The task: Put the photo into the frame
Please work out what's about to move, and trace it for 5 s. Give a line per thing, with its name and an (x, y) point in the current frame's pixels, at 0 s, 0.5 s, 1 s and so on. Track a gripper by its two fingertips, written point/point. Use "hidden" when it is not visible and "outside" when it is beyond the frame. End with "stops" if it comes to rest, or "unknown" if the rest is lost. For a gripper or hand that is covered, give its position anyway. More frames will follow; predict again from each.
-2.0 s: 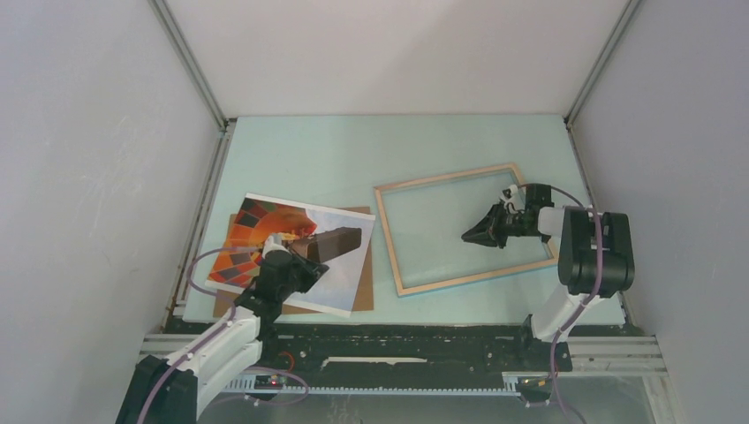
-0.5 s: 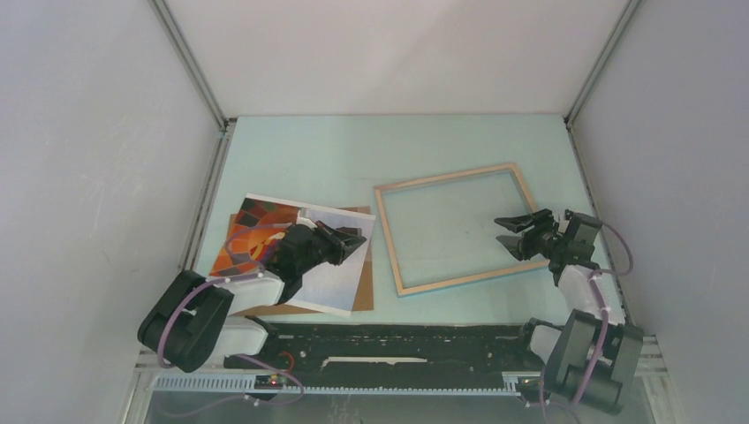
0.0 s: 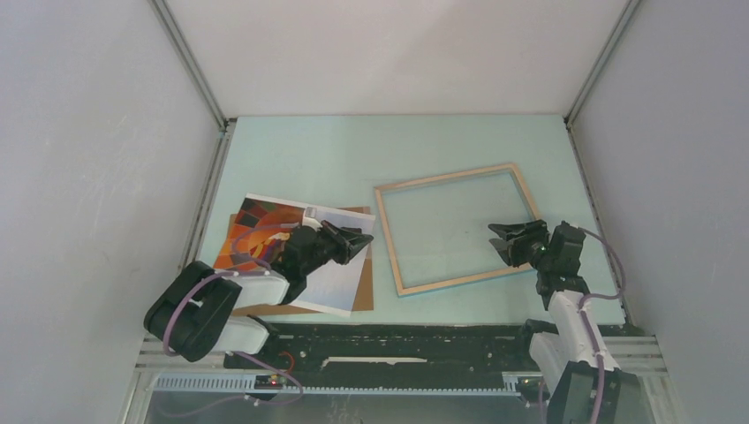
robot's left gripper: (372, 236)/(372, 236) (380, 238)/(380, 238) (389, 240)/(389, 240) (390, 243)/(390, 243) (383, 259)/(387, 248) (356, 264)/(365, 247) (342, 262)/(359, 248) (340, 267)/(359, 254) (339, 271)/(359, 258) (340, 271)/(360, 258) (345, 268)/(364, 256)
robot's right gripper: (490, 226)/(490, 238) (479, 226)/(480, 234) (468, 229)/(468, 235) (470, 230)/(470, 233) (477, 231)/(477, 231) (488, 234)/(488, 234) (491, 240)/(491, 240) (492, 243)/(492, 243) stops

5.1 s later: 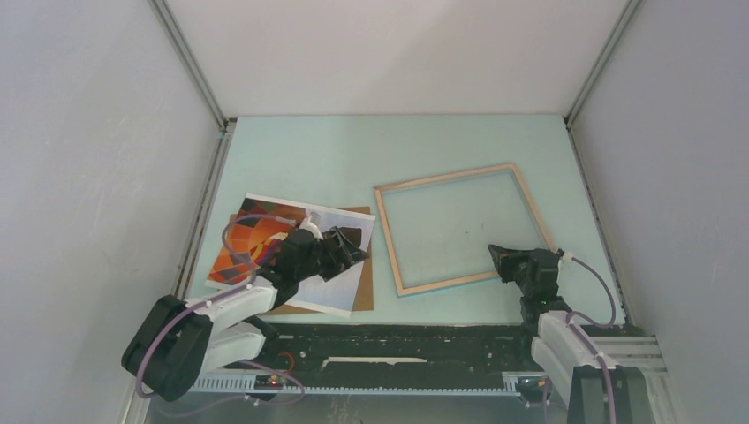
robot's left gripper: (349, 266)/(367, 255) (374, 247)/(384, 240) (383, 247)/(390, 242) (386, 248)/(389, 246) (389, 246)/(389, 245) stops
robot's right gripper: (490, 247)/(490, 247) (490, 247)/(490, 247) (490, 248)/(490, 248) (490, 248)/(490, 248) (491, 248)/(491, 248) (492, 248)/(492, 248) (491, 249)/(491, 249) (489, 248)/(489, 248) (489, 249)/(489, 249) (485, 250)/(486, 258) (483, 239)/(488, 261)

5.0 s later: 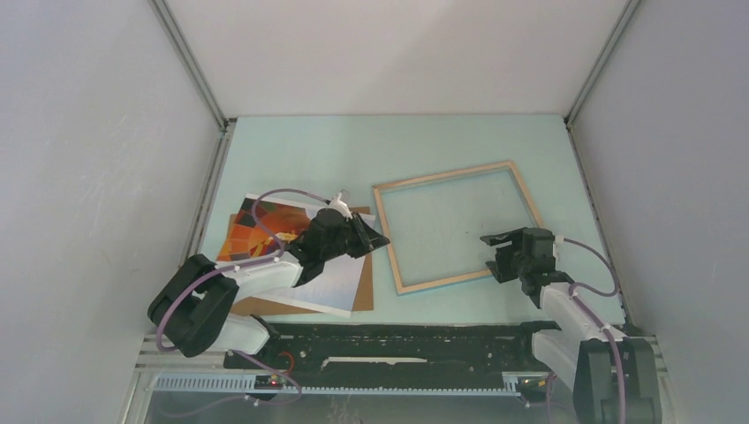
robot's left gripper: (386, 241)/(388, 240) (386, 242)/(387, 241) (386, 242)/(388, 241) (385, 245)/(387, 244) (384, 252)/(389, 250) (379, 267)/(387, 264) stops
robot's right gripper: (483, 239)/(487, 262) (484, 251)/(491, 275) (489, 260)/(496, 286) (485, 254)/(499, 276) (443, 267)/(464, 279) (402, 296)/(407, 297) (402, 301)/(409, 302) (401, 299)/(407, 300) (400, 292)/(406, 294) (403, 280)/(410, 283) (401, 280)/(405, 281)

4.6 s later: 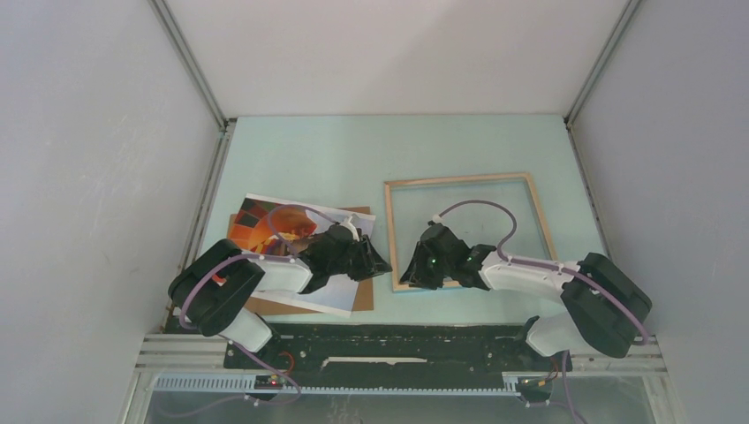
robot's right gripper: (403, 280)/(409, 282) (400, 281)/(404, 282) (399, 269)/(402, 270) (407, 264)/(415, 265) (401, 266)/(415, 262) (402, 270)/(416, 265) (404, 266)/(419, 264) (404, 264)/(418, 262) (404, 262)/(418, 260) (399, 252)/(413, 248) (404, 261)/(412, 259)

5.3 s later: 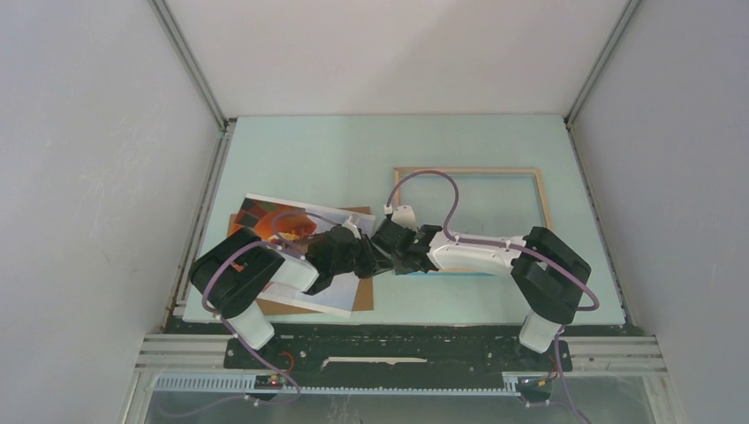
robot's right gripper: (404, 265)/(414, 262) (406, 263)/(416, 261) (404, 262)/(414, 260) (408, 246)/(416, 243) (405, 258)/(414, 255) (407, 256)/(414, 255) (410, 258)/(424, 255) (415, 271)/(430, 268) (413, 269)/(425, 266) (411, 264)/(422, 262) (412, 263)/(423, 261)

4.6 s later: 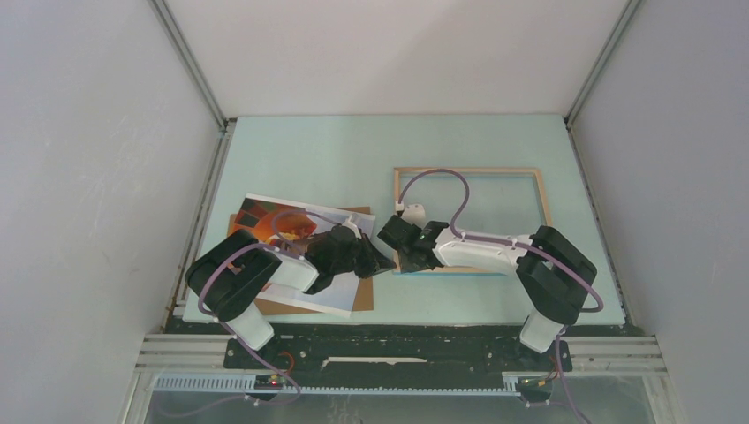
robot's right gripper: (412, 263)/(423, 261) (412, 262)/(423, 260) (413, 251)/(424, 248) (424, 240)/(441, 239) (419, 272)/(427, 271) (413, 265)/(422, 263) (413, 263)/(423, 261) (413, 261)/(422, 259) (413, 260)/(422, 257) (414, 259)/(423, 258) (415, 247)/(428, 247)

